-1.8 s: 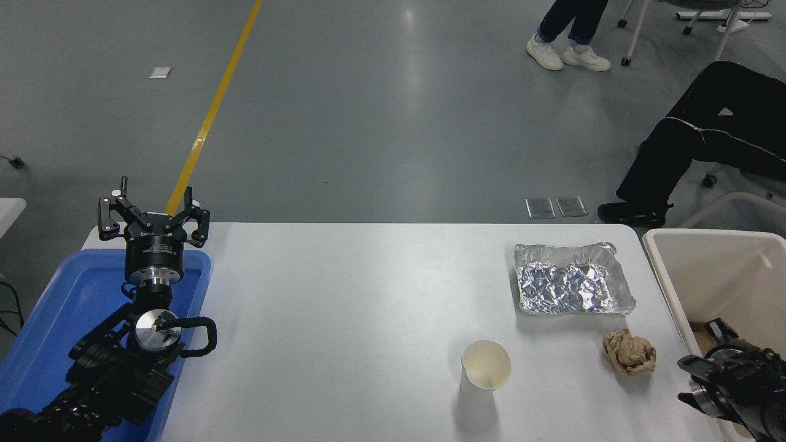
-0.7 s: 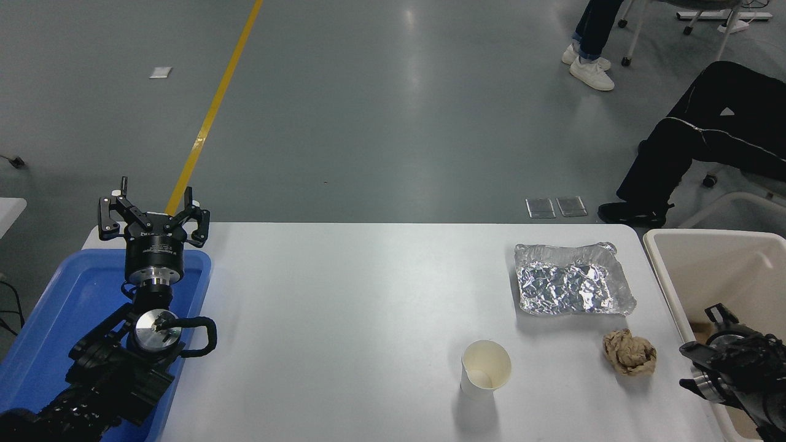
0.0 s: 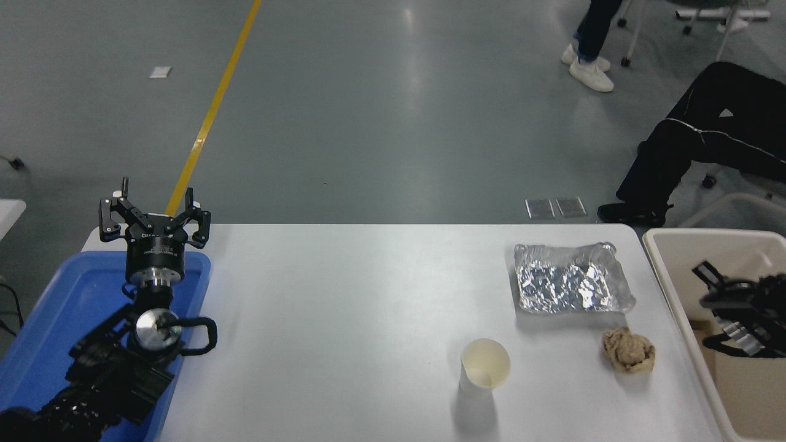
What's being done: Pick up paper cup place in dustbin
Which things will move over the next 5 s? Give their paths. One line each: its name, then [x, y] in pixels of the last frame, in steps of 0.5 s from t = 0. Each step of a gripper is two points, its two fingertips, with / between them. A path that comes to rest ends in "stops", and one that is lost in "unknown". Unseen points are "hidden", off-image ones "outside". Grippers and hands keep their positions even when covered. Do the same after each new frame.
robot's right gripper: [706, 276]/[748, 317] [608, 234]/[658, 264] [539, 219]/[599, 239] [523, 221]/[593, 234] [521, 274]/[586, 292] [513, 293]/[573, 316] [491, 337]/[544, 360] [484, 362]/[534, 385] [493, 370]/[531, 389] [510, 392]/[510, 392] [512, 381]/[512, 381]

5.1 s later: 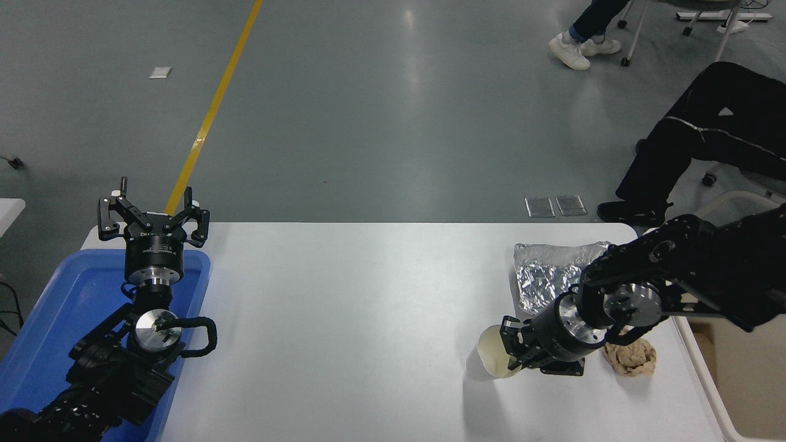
white paper cup: [494, 354] [518, 266] [552, 223] [631, 224] [722, 274] [755, 328] hidden hidden hidden hidden hidden
robot's right gripper: [515, 372]/[515, 372] [545, 285]/[545, 285] [582, 224]/[582, 224] [653, 239]/[653, 239] [750, 288]/[750, 288] outside [771, 344]/outside [759, 328]/outside [735, 299]/[762, 349] [698, 276]/[720, 325] [655, 211]/[696, 250]

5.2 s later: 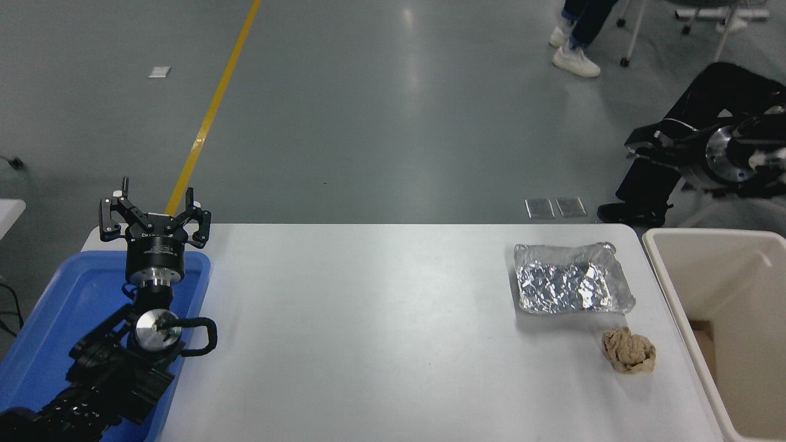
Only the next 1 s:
robot's right gripper: [633, 156]/[683, 187] [582, 122]/[639, 144] [543, 241]/[605, 257]

